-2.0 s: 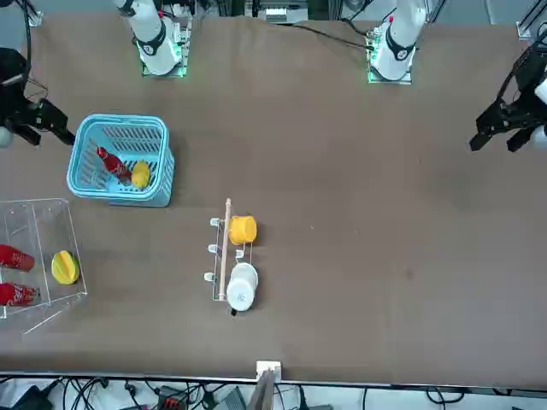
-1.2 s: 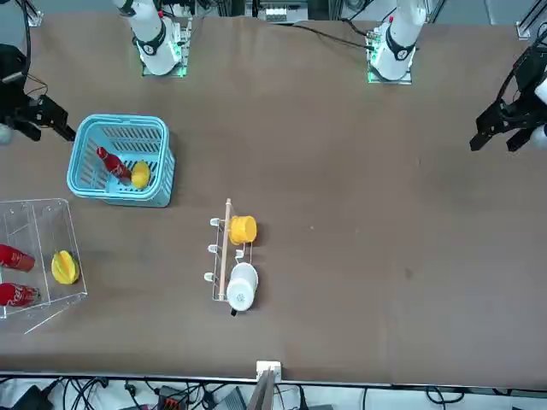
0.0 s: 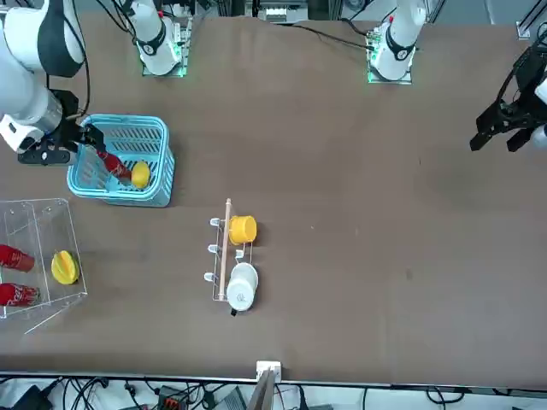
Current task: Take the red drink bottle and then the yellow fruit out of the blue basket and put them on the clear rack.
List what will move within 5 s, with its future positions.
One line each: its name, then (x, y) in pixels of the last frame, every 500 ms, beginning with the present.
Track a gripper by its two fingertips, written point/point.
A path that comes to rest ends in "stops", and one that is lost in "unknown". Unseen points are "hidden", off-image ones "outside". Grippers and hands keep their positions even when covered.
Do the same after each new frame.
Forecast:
red cola bottle: (115, 167) (115, 167) (115, 167) (115, 167) (115, 167) (115, 167) (115, 167) (115, 168) (99, 166) (78, 160) (50, 166)
left gripper: (105, 149)/(89, 154) (106, 152)/(91, 156) (109, 153)/(95, 158) (112, 156)/(98, 161) (114, 158)/(100, 163) (114, 157)/(101, 162) (112, 157)/(102, 162) (109, 157)/(102, 162) (93, 152)/(84, 157) (71, 145)/(61, 151) (40, 149)/(29, 155)

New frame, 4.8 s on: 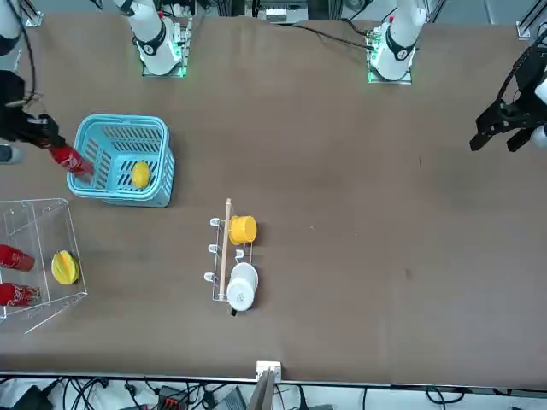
red cola bottle: (70, 159) (29, 173) (13, 192) (4, 205) (4, 211) (5, 213) stops
left gripper: (62, 143)/(51, 149) (18, 155)/(6, 161) outside outside outside outside outside outside (14, 174)/(0, 183) (74, 178)/(44, 183) (117, 168)/(91, 172)

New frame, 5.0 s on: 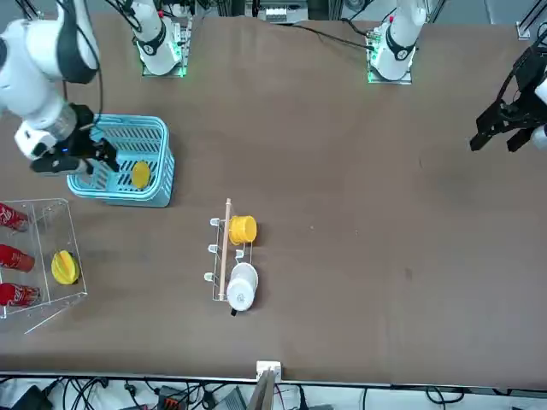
yellow lemon: (140, 174) (140, 174) (140, 174) (140, 174) (140, 174) (140, 174) (140, 174) (140, 175) (139, 176) (137, 174) (126, 166)
left gripper: (117, 168)/(91, 172) (127, 170)/(103, 173) (138, 171)/(115, 174) (146, 176)/(124, 179) (149, 180)/(127, 182) (150, 180)/(128, 182) (151, 180)/(129, 182) (150, 180)/(131, 182) (150, 181)/(130, 181) (147, 178)/(127, 180) (137, 169)/(117, 172)

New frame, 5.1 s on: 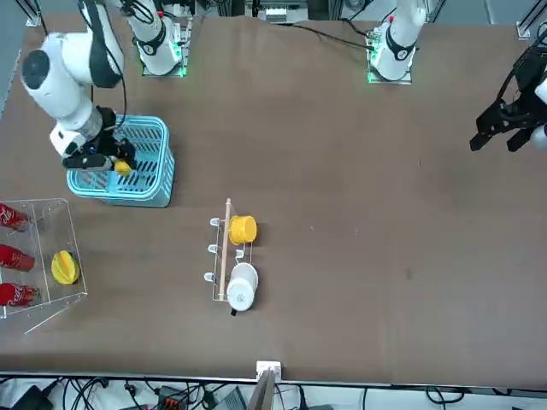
yellow lemon: (122, 163) (90, 163) (66, 178) (50, 207) (51, 220) (55, 222) (56, 224) (58, 226) stops
left gripper: (133, 167)/(114, 169) (103, 164)/(81, 169) (80, 177)/(58, 184) (63, 203)/(44, 214) (63, 215)/(46, 226) (67, 216)/(50, 229) (67, 217)/(50, 230) (69, 220)/(52, 233) (70, 219)/(50, 237) (67, 216)/(48, 236) (64, 213)/(46, 235)

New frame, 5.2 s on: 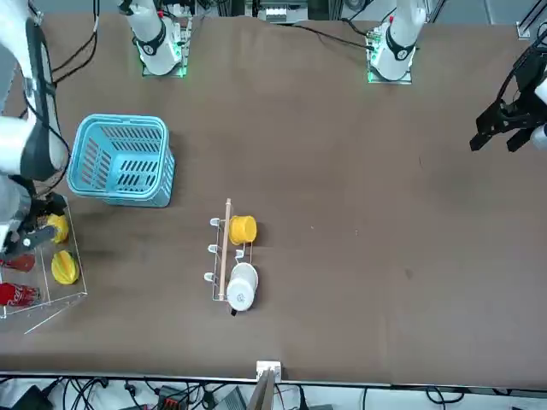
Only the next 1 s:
left gripper: (62, 212)/(44, 234) (66, 193)/(40, 206) (69, 175)/(35, 179)

